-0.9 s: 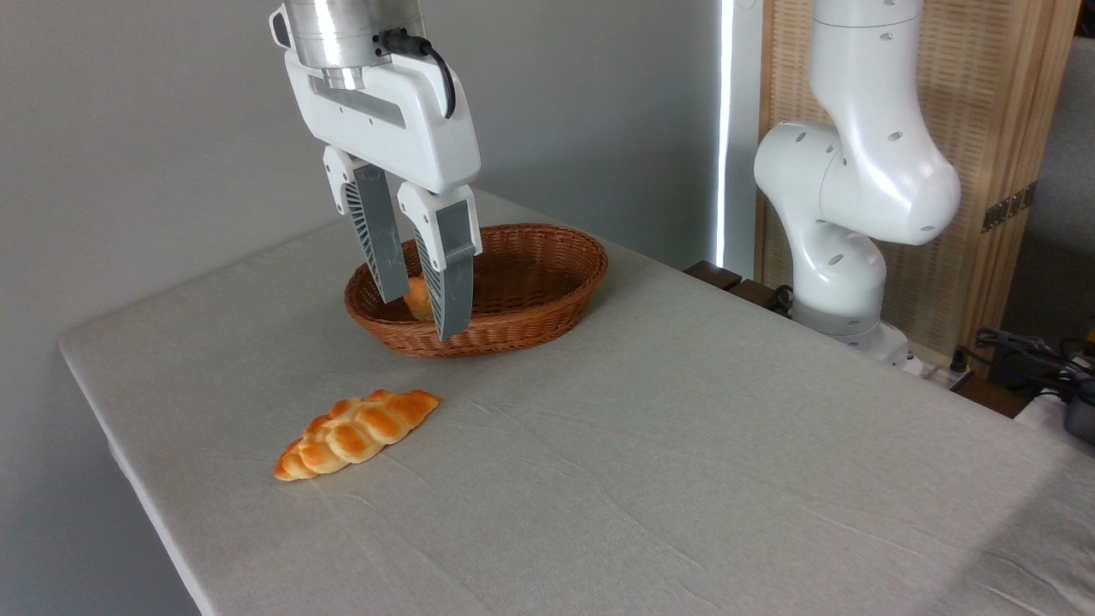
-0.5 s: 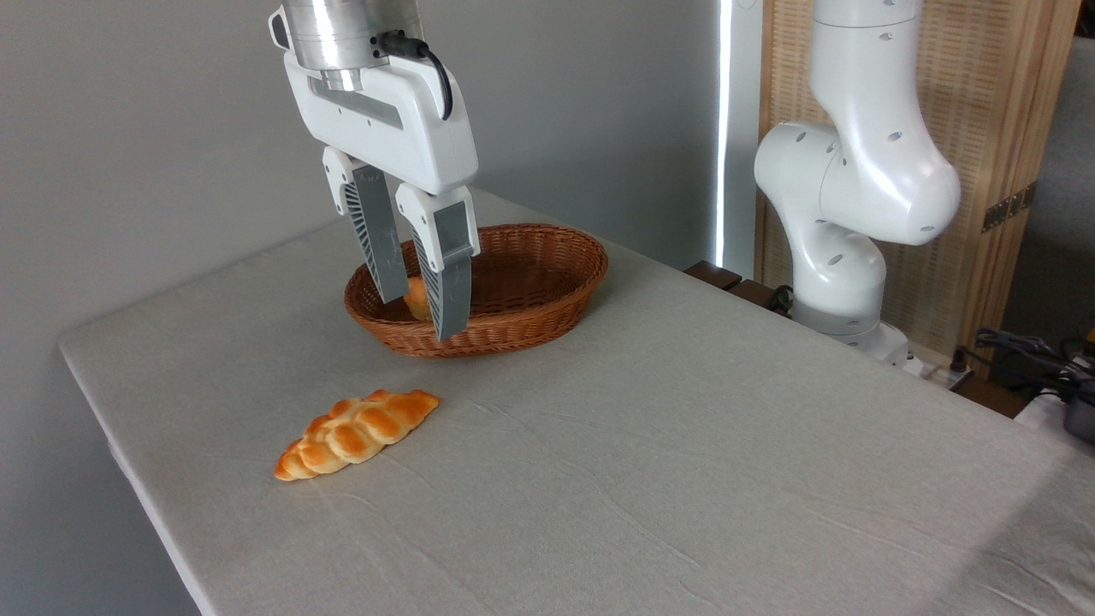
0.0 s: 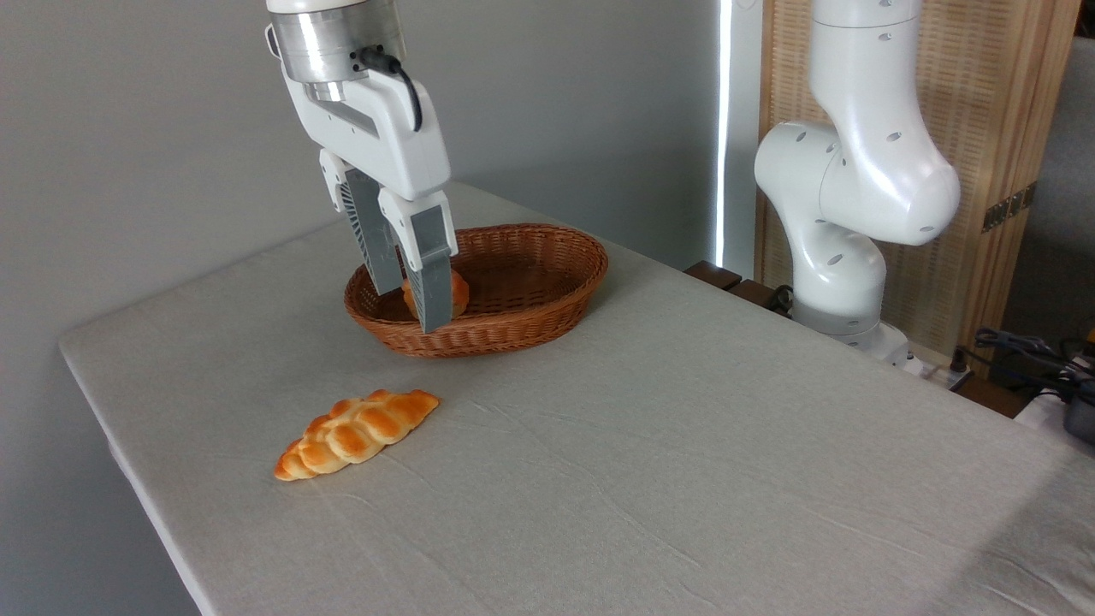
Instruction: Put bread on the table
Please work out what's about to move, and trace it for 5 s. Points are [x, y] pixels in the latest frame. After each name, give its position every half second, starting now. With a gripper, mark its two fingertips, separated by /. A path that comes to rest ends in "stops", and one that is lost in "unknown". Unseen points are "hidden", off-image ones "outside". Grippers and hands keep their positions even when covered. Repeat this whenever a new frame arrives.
round bread bun: [436, 294] [436, 294] [436, 294] [435, 294] [435, 295] [435, 296] [431, 278] [432, 257] [456, 391] [463, 427] [470, 464]
robot gripper: [436, 327]/[388, 291] [435, 277]/[405, 245] [445, 284]/[431, 255] [441, 306]/[431, 277] [441, 306]/[433, 283] [440, 306]/[434, 289] [437, 286]/[431, 272] [438, 263]/[432, 249] [463, 385]/[450, 363] [460, 361]/[435, 331] [457, 337]/[420, 298]

